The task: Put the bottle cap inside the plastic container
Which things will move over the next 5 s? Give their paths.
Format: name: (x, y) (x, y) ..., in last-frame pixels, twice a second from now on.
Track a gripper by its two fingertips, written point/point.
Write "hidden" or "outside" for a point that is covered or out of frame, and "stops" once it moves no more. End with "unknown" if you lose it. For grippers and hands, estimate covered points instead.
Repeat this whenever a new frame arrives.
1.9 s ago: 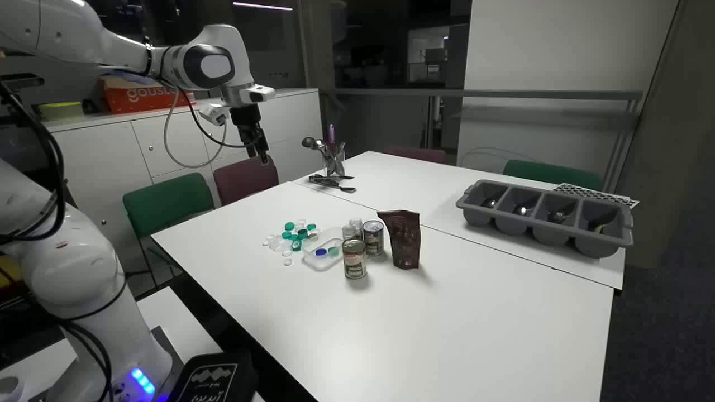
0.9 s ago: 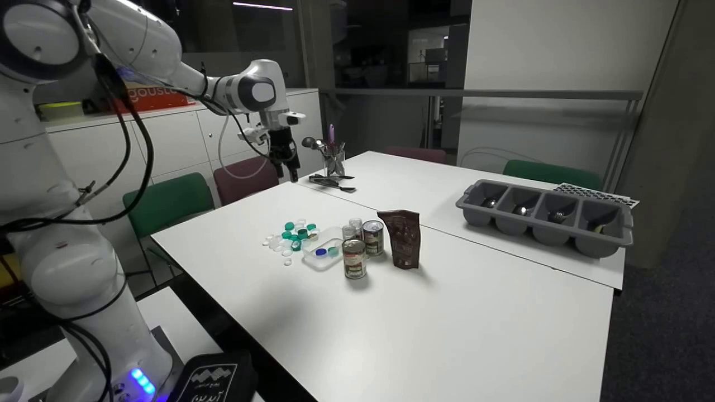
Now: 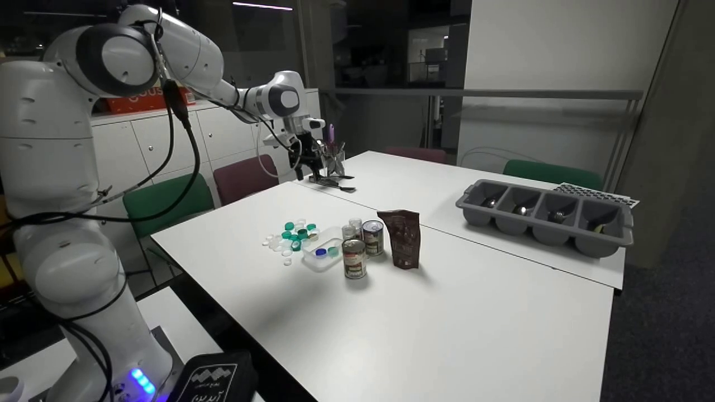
gripper: (318, 182)/(303, 180) (318, 189)/(301, 189) (317, 202)/(300, 204) (314, 206)/(297, 206) (320, 211)/(303, 210) (331, 219)/(314, 218) (328, 215)/(310, 217) (331, 217)/(312, 219) (334, 219)/(315, 222) stops

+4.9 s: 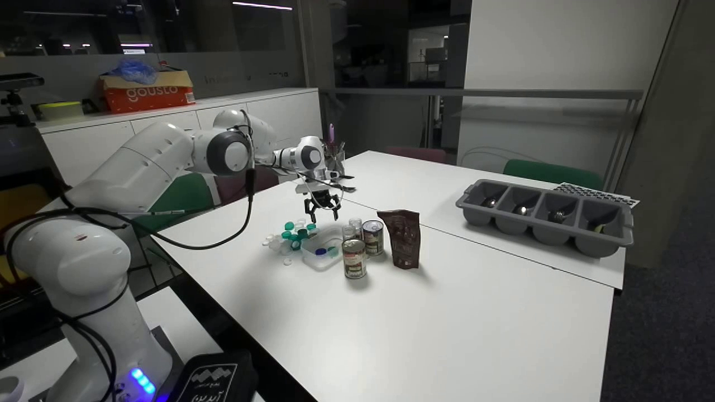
white bottle cap: (324, 228) (324, 228) (324, 228) (324, 228) (324, 228) (324, 228) (325, 228) (324, 228) (319, 225) (311, 221) (303, 224)
gripper: (336, 220)/(316, 223) (336, 223)/(317, 226) (335, 225)/(315, 228) (334, 227)/(314, 230) (334, 228)/(314, 231) (332, 233)/(320, 234) (327, 233)/(326, 233) (326, 231)/(326, 231) (322, 227)/(322, 227) (313, 223)/(312, 223) (304, 224)/(303, 224)

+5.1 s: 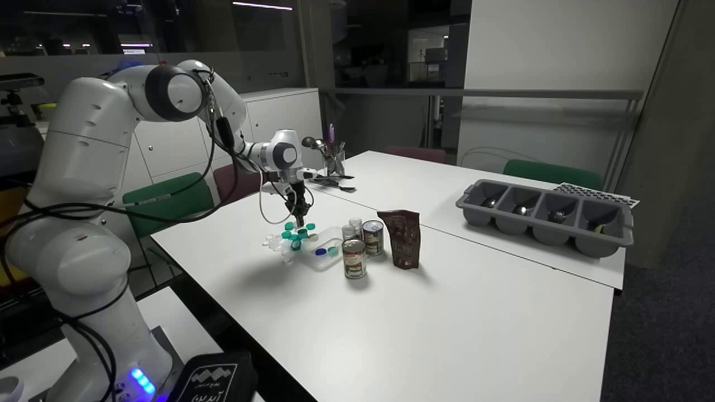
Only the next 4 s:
white bottle cap: (301, 226) (299, 226) (297, 227) (310, 216) (320, 220) (328, 235) (328, 239) (328, 242) (328, 245)
gripper: (302, 227)/(302, 227) (296, 238)/(296, 237) (298, 228)/(298, 228) (311, 217)/(311, 217) (321, 221)/(321, 221) (328, 237)/(328, 237) (332, 240)/(327, 234) (318, 221)/(306, 217) (296, 203)/(281, 205)

